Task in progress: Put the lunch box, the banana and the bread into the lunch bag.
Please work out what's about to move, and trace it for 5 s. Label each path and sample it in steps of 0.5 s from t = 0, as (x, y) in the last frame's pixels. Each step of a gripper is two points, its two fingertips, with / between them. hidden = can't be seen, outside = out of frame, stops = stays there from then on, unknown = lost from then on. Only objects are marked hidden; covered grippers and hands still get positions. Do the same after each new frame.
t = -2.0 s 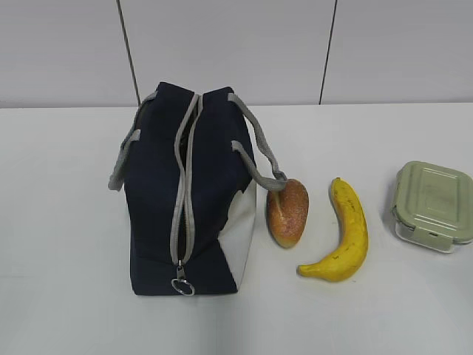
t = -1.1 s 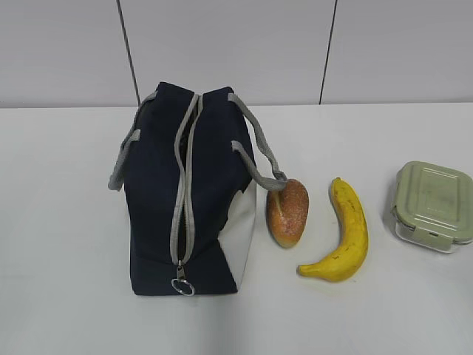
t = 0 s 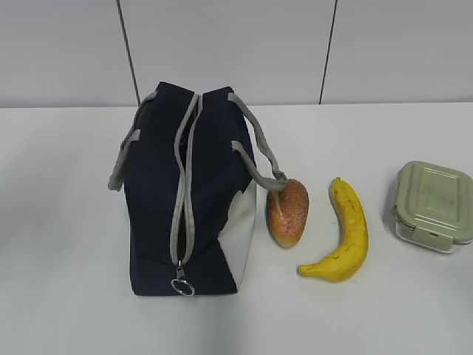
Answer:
robot's left gripper: outside (42, 104)/(67, 99) (117, 106)/(144, 100) (137, 128)/(163, 121) (156, 129)/(164, 127) (160, 128)/(160, 128) (160, 128)/(160, 128) (160, 129)/(160, 129) (159, 131)/(159, 131) (157, 134)/(157, 134) (157, 135)/(157, 135)
robot's right gripper: outside outside outside outside outside outside outside outside outside (469, 231)/outside (448, 164)/outside

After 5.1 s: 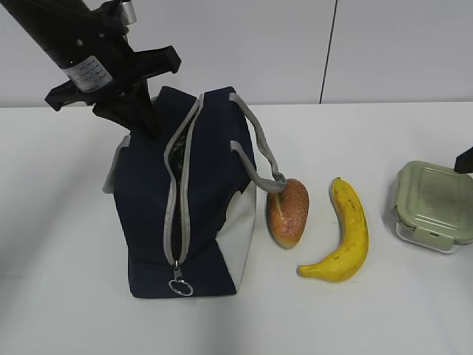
navy lunch bag: (186, 195) (185, 195) (185, 195) (185, 195) (185, 195) (185, 195) (185, 194) (185, 194) (192, 191) (200, 187) (204, 187)
green-lidded lunch box: (434, 206) (434, 206) (434, 206) (434, 206) (434, 206) (433, 206) (426, 196) (416, 152) (366, 103) (300, 54) (260, 95)
robot's left gripper: (157, 135)/(157, 135) (151, 136)/(151, 136) (151, 136)/(151, 136) (151, 136)/(151, 136) (151, 136)/(151, 136) (151, 137)/(151, 137) (151, 137)/(151, 137) (151, 137)/(151, 137) (169, 126)/(169, 126) (181, 120)/(181, 120) (187, 115)/(187, 115)
robot's right gripper: (450, 167)/outside (452, 183)/outside (467, 206)/outside (463, 200)/outside (445, 197)/(472, 223) (433, 192)/(455, 218) (431, 194)/(446, 215) (426, 153)/(433, 174) (363, 105)/(369, 125) (321, 37)/(327, 66) (260, 74)/(271, 102)

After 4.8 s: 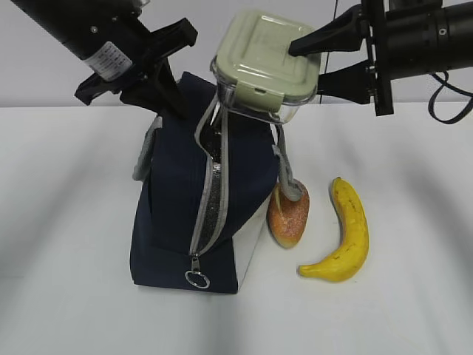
navy lunch bag: (202, 186) (205, 188) (208, 189) (208, 190) (206, 192) (205, 193) (202, 194) (193, 192) stops
green-lidded lunch box: (267, 67) (252, 126) (240, 158) (224, 174) (212, 185) (205, 190) (200, 195) (192, 204) (190, 204) stops
robot's left gripper: (187, 116)/(187, 116) (188, 115)/(188, 115) (187, 115)/(187, 115) (183, 117)/(183, 117) (181, 118)/(181, 118) (178, 121)/(178, 121) (177, 124)/(177, 124) (167, 130)/(167, 130) (162, 134)/(162, 134) stops
robot's right gripper: (286, 53)/(295, 83) (257, 110)/(271, 133) (253, 143)/(270, 163) (214, 160)/(233, 177) (212, 179)/(230, 194) (205, 185)/(225, 201) (198, 186)/(220, 206) (226, 128)/(254, 141) (315, 177)/(351, 180) (336, 218)/(374, 219) (330, 228)/(365, 228)

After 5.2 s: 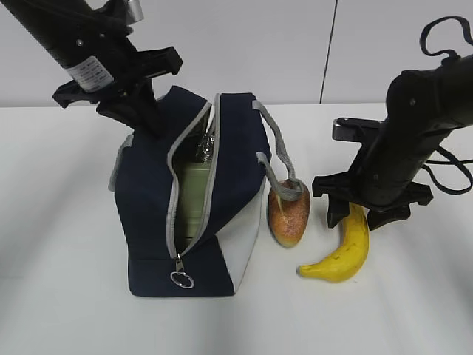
yellow banana: (345, 237) (347, 235) (352, 229) (291, 145) (238, 113) (215, 135) (213, 156) (208, 174) (204, 179) (200, 185) (195, 191)
robot's right gripper: (326, 225)/(361, 225) (331, 234)/(359, 233) (340, 228)/(362, 226) (322, 128)/(345, 129) (221, 111)/(238, 124) (203, 134)/(217, 149) (208, 154)/(222, 167) (196, 171)/(212, 183) (192, 167)/(217, 185) (189, 141)/(219, 159) (243, 164)/(278, 174)

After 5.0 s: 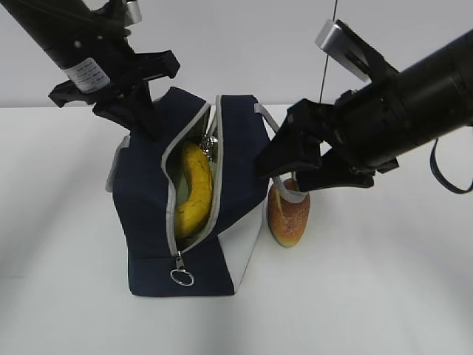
brown bread roll: (289, 213) (289, 213) (287, 213) (284, 211) (288, 211) (302, 210) (338, 124) (277, 91) (222, 134) (204, 159) (197, 170)
robot's right gripper: (247, 170)/(283, 179) (277, 225)/(314, 231) (276, 239)/(314, 248) (260, 212)/(300, 222) (264, 207)/(301, 217) (281, 209)/(305, 216) (355, 129)/(378, 140) (274, 57)/(288, 82) (208, 121)/(225, 143) (198, 152)/(218, 175) (183, 137)/(212, 164)

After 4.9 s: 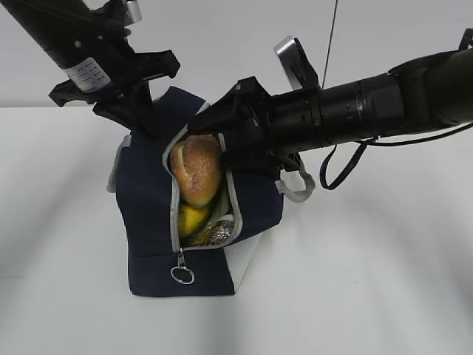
navy lunch bag: (193, 195) (191, 194) (189, 193) (189, 193) (190, 192) (217, 190) (260, 183) (264, 175) (260, 170) (253, 147) (251, 154)
yellow banana: (195, 195) (194, 195) (193, 195) (193, 195) (194, 196) (195, 196) hidden hidden hidden (260, 165) hidden
brown bread roll: (197, 170) (197, 170) (196, 169) (197, 169) (199, 169) (226, 166) (262, 161) hidden hidden hidden hidden
robot's left gripper: (157, 135)/(157, 135) (157, 135)/(157, 135) (157, 135)/(157, 135) (158, 135)/(158, 135) (158, 134)/(158, 134) (193, 128)/(193, 128) (245, 114)/(245, 114) (235, 103)/(235, 103) (236, 100)/(236, 100) (233, 81)/(233, 81) (227, 95)/(237, 92)
robot's right gripper: (182, 131)/(210, 161) (221, 113)/(248, 136) (256, 127)/(282, 144) (249, 147)/(274, 166) (236, 156)/(253, 168) (242, 150)/(242, 150) (286, 122)/(287, 122) (296, 123)/(296, 124) (297, 120)/(297, 120) (295, 111)/(296, 111) (286, 107)/(305, 110)

